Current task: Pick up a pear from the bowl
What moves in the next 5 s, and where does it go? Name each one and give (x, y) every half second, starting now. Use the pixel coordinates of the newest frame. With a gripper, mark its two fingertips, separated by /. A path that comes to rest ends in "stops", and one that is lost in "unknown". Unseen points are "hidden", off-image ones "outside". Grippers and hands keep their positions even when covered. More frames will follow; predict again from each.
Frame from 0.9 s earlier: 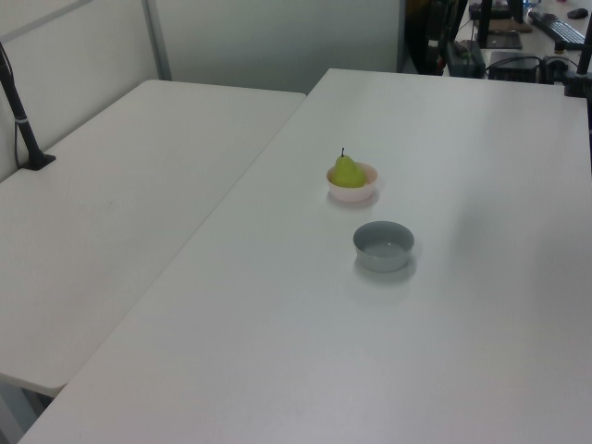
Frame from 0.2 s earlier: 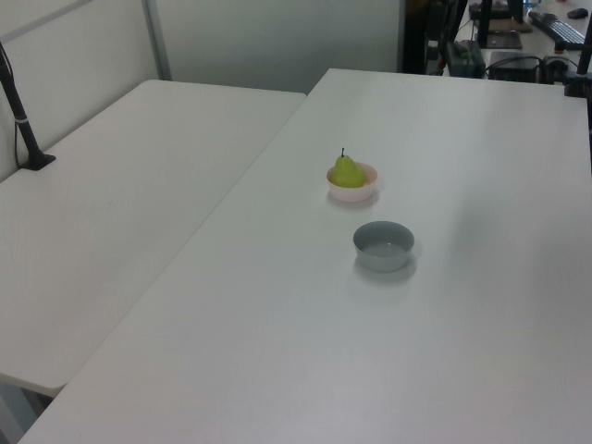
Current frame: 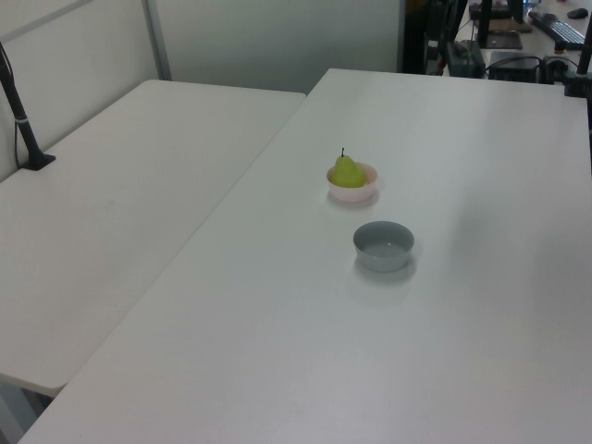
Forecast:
green pear: (348, 174) (348, 174) (348, 174) (348, 174) (348, 174) (348, 174) (348, 174) (348, 174) (348, 174) (346, 167) (343, 139)
gripper: (441, 48)/(431, 60) (439, 49)/(430, 61) (421, 55)/(414, 69) (402, 73)/(395, 88) (376, 110)/(368, 128) (361, 141)/(351, 162) (358, 150)/(349, 173) (355, 159)/(346, 182) (353, 168)/(347, 184) (352, 164)/(345, 179) (348, 131)/(341, 146)

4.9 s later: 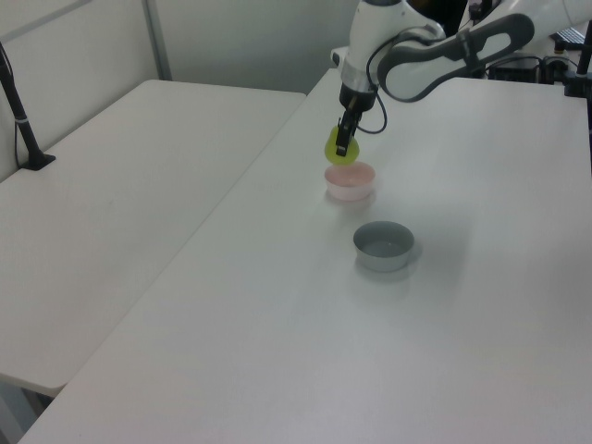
green pear: (341, 146) (352, 114) (379, 94) (397, 80) (390, 80) (382, 99) (380, 116) (378, 127) stops
gripper: (348, 138)/(341, 153) (360, 105)/(351, 119) (385, 87)/(379, 99) (403, 73)/(401, 83) (396, 73)/(393, 83) (386, 97)/(381, 108) (387, 112)/(381, 123) (384, 124)/(378, 134) (387, 119)/(377, 134) (390, 97)/(380, 111) (413, 63)/(403, 73)

